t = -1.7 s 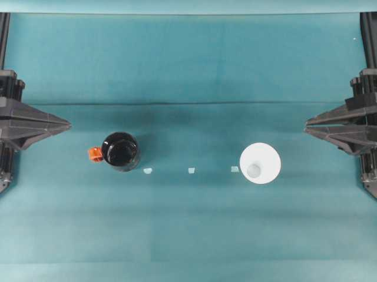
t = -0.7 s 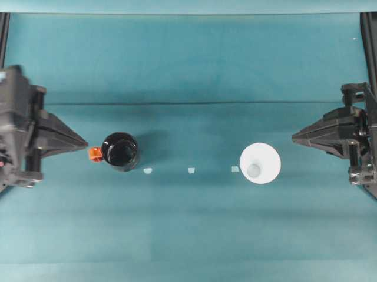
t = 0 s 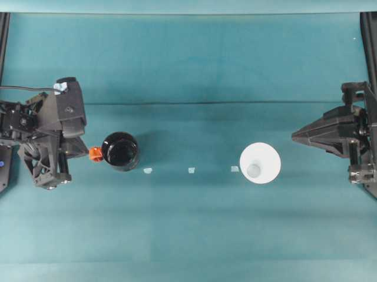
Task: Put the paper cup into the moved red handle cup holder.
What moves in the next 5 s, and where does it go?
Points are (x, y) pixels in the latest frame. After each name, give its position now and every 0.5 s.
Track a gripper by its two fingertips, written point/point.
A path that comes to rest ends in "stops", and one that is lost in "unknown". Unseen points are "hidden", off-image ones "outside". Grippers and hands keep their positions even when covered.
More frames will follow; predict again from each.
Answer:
black cup holder with red handle: (118, 152) (118, 152) (118, 152) (118, 152) (118, 152) (119, 151) (116, 147) (112, 141) (118, 135) (152, 143) (185, 153)
robot's left gripper: (89, 152)/(89, 153) (90, 147)/(91, 155) (90, 135)/(96, 173) (99, 138)/(104, 174) (101, 140)/(106, 175) (103, 146)/(106, 167) (105, 151)/(106, 161) (93, 137)/(93, 148) (96, 131)/(97, 143) (134, 139)/(134, 151) (167, 149)/(166, 160)
robot's right gripper: (295, 136)/(295, 135) (295, 135)/(295, 134) (295, 134)/(295, 134) (295, 130)/(295, 130) (296, 130)/(296, 129) (296, 130)/(296, 129) (303, 128)/(303, 128) stops

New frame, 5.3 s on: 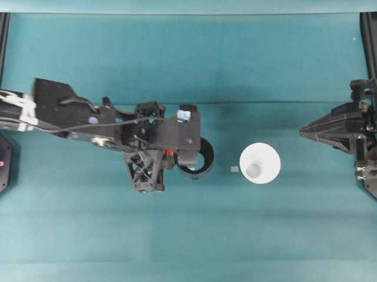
robot's left gripper: (178, 155)/(177, 165) (175, 160)/(174, 170) (176, 160)/(176, 171) (175, 155)/(175, 165) (175, 147)/(173, 183) (140, 137)/(138, 174) (117, 130)/(114, 169) (113, 130)/(110, 169) (108, 130)/(106, 169) stops
robot's right gripper: (303, 131)/(303, 130) (303, 130)/(303, 129) (304, 129)/(304, 129) (311, 126)/(311, 125) (311, 126)/(311, 125) (310, 119)/(310, 118) (299, 127)/(300, 124) (276, 148)/(291, 116) (259, 158)/(277, 128) (254, 162)/(274, 132) (260, 158)/(271, 142)

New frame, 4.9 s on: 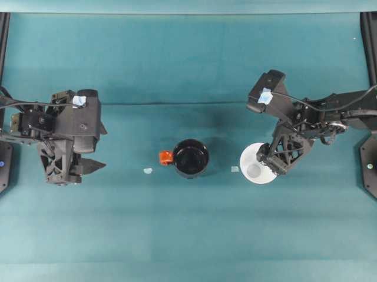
white paper cup: (260, 163) (261, 163) (253, 159) (221, 142) (197, 142) (191, 154) stops
robot's right gripper: (258, 160)/(274, 136) (263, 152)/(263, 152) (255, 147)/(255, 147) (221, 126)/(221, 126) (197, 125)/(197, 125) (192, 138)/(192, 138) (190, 141)/(190, 141) (191, 144)/(192, 141) (187, 163)/(198, 130) (183, 146)/(195, 110) (200, 140)/(210, 98)

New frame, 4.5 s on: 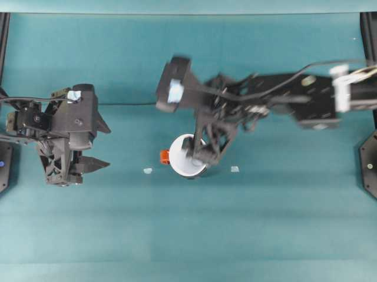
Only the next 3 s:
robot's left gripper: (112, 130)/(110, 168) (108, 127)/(107, 166) (106, 126)/(104, 165) (102, 121)/(99, 162) stops
robot's right gripper: (183, 146)/(195, 110) (200, 140)/(210, 98) (219, 142)/(227, 99) (238, 143)/(242, 97) stops

